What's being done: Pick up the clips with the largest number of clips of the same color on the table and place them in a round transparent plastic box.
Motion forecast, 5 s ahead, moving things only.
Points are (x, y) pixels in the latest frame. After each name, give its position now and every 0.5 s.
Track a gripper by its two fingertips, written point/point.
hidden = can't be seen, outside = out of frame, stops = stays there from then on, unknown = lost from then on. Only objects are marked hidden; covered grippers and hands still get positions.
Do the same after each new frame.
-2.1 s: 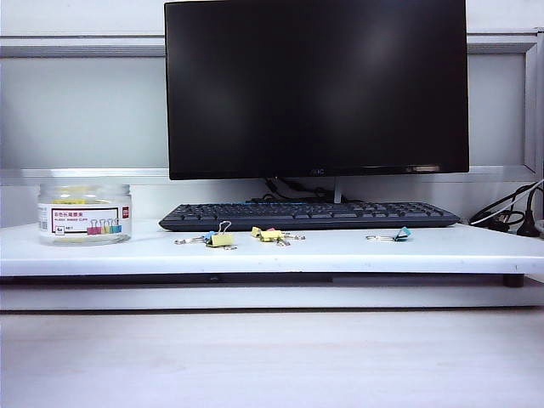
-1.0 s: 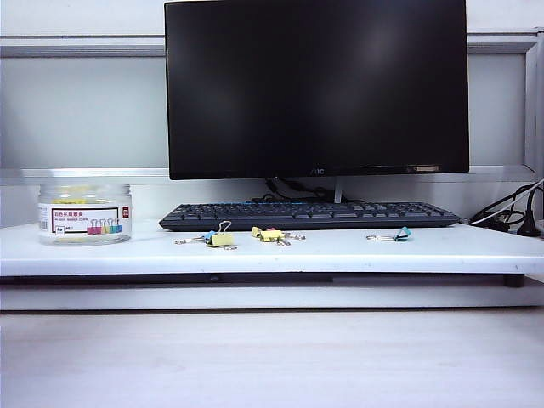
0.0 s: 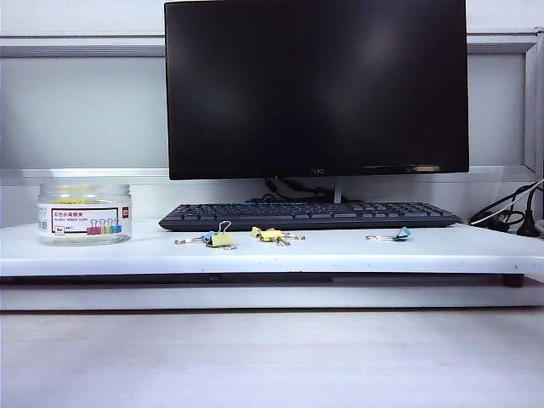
robot's left gripper: outside outside outside/(12, 21) outside/(7, 54) (64, 166)/(90, 139) (146, 201)/(192, 188) (196, 203)/(242, 196) (203, 227)/(243, 234) (212, 219)/(246, 233) (203, 222)/(232, 237) (220, 218)/(237, 226)

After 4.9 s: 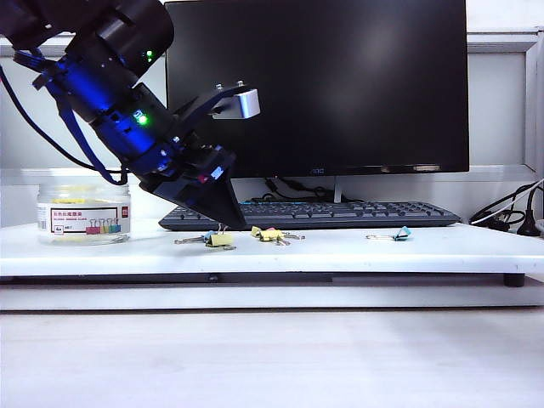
yellow binder clip with raised handle: (221, 240) (222, 240) (282, 241) (312, 241) stops
robot's left gripper: (216, 217)/(241, 229) (219, 229)/(239, 238) (227, 241)/(254, 253) (273, 199)/(306, 202) (281, 199)/(322, 196) (274, 194)/(327, 183) (275, 199)/(331, 180) (288, 224)/(343, 198) (293, 227)/(341, 204) (297, 230)/(339, 209) (294, 230)/(335, 209)

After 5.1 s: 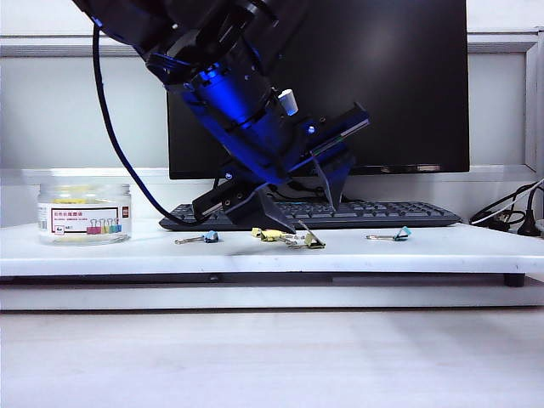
yellow binder clip with raised handle: (312, 241) (312, 241) (314, 241) (318, 241) (321, 239) (327, 227) (307, 183) (172, 134) (114, 140) (102, 155) (96, 173)
robot's left gripper: (294, 230)/(334, 209) (296, 241)/(333, 223) (302, 238)/(332, 223) (314, 231)/(321, 228) (318, 225)/(320, 224) (322, 217)/(323, 216) (307, 174)/(308, 174) (167, 114)/(167, 114) (106, 127)/(107, 127) (92, 136)/(93, 136) (97, 161)/(98, 161)

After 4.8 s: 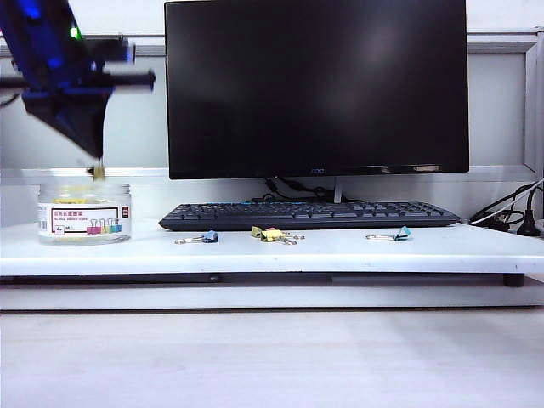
robot's left gripper: (97, 157)/(97, 157) (99, 159)/(99, 159) (89, 159)/(106, 159) (134, 148)/(149, 146) (225, 146)/(241, 141) (255, 183)/(272, 177) (266, 222)/(282, 214) (249, 225)/(289, 205) (244, 235)/(287, 224) (249, 238)/(290, 226) (246, 229)/(281, 221)

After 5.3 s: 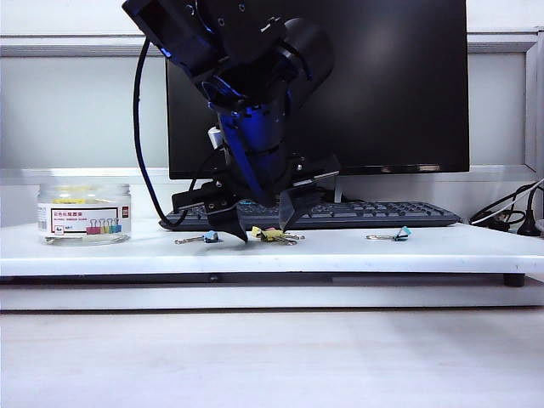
yellow binder clip: (273, 236) (273, 236) (273, 236) (273, 236) (273, 236) (273, 236) (272, 237) (268, 237) (261, 236) (248, 235) (248, 236)
robot's left gripper: (244, 237)/(280, 229) (249, 238)/(292, 227) (246, 241)/(289, 233) (246, 244)/(283, 238) (247, 248)/(288, 241) (243, 248)/(284, 247) (246, 248)/(281, 247) (254, 243)/(276, 243) (251, 230)/(273, 234) (240, 196)/(261, 201) (236, 185)/(258, 189)

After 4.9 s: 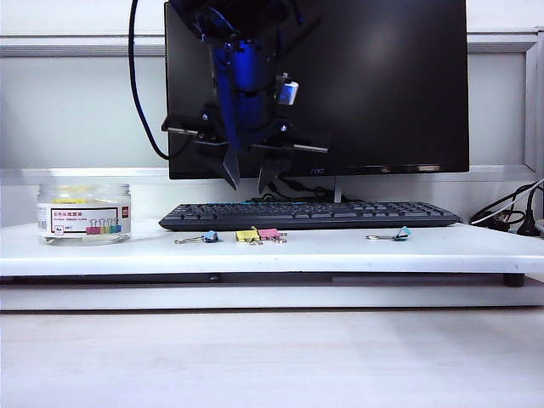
yellow binder clip: (248, 236) (248, 236) (241, 238) (241, 238) (241, 238) (241, 238) (241, 238) (241, 238) (240, 238) (237, 239) (235, 239)
robot's left gripper: (236, 184)/(258, 188) (237, 220)/(259, 224) (233, 231)/(258, 235) (214, 235)/(254, 240) (219, 242)/(254, 241) (220, 243)/(256, 240) (222, 246)/(258, 244) (215, 246)/(250, 246) (216, 247)/(248, 247) (218, 247)/(242, 248) (220, 247)/(239, 248)

